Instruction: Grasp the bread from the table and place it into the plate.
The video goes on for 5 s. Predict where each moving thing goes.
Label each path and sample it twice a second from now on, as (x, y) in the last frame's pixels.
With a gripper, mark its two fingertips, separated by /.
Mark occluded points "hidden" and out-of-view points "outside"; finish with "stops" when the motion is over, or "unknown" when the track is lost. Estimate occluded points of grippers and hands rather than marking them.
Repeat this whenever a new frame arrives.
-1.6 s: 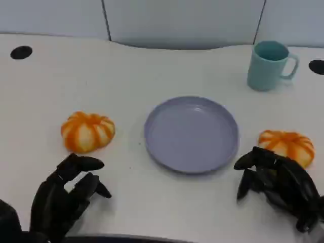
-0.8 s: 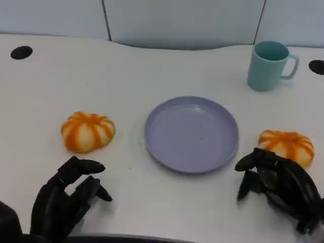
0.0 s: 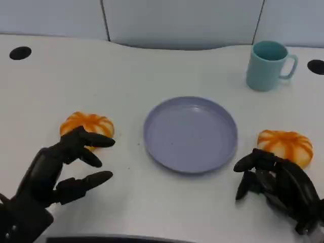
left gripper: (112, 174)/(114, 142) (106, 170)/(109, 125) (100, 165)/(103, 107) (93, 157)/(98, 96) (88, 147)/(91, 84) (83, 144)/(89, 85) (79, 145)/(93, 97) (81, 147)/(100, 110) (82, 150)/(100, 118) (81, 151)/(100, 120) (81, 153)/(98, 123)
right gripper: (237, 199)/(234, 170) (236, 199)/(234, 170) (236, 199)/(233, 171) (236, 200)/(234, 171) (235, 200)/(233, 171) (235, 200)/(232, 171) (236, 200)/(233, 172) (236, 202)/(233, 173) (236, 203)/(234, 175) (236, 205)/(234, 176) (236, 206)/(234, 177)

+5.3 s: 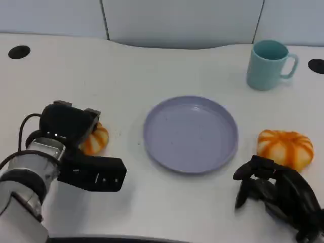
orange striped bread bun: (83, 137) (88, 119) (100, 94) (118, 86) (161, 92) (177, 106) (184, 121) (192, 136) (193, 139) stops
left gripper: (81, 153)/(97, 124) (89, 139)/(95, 112) (103, 114)/(105, 88) (123, 106)/(122, 80) (163, 113)/(166, 86) (175, 123)/(183, 91) (178, 133)/(192, 95) (182, 143)/(202, 98) (181, 142)/(204, 96) (178, 138)/(204, 92) (175, 135)/(199, 87)

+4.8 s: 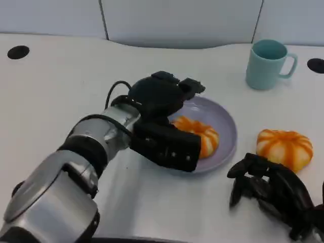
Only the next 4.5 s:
left gripper: (177, 136)/(204, 89) (173, 133)/(192, 85) (168, 130)/(180, 80) (167, 127)/(173, 75) (136, 135)/(135, 88) (117, 157)/(115, 125) (113, 172)/(106, 145) (111, 185)/(98, 160) (109, 189)/(93, 165) (108, 187)/(90, 163)
right gripper: (231, 207)/(228, 176) (231, 205)/(228, 175) (231, 204)/(228, 174) (231, 204)/(228, 173) (233, 203)/(230, 173) (233, 204)/(229, 174) (235, 205)/(230, 175) (236, 205)/(232, 175) stops

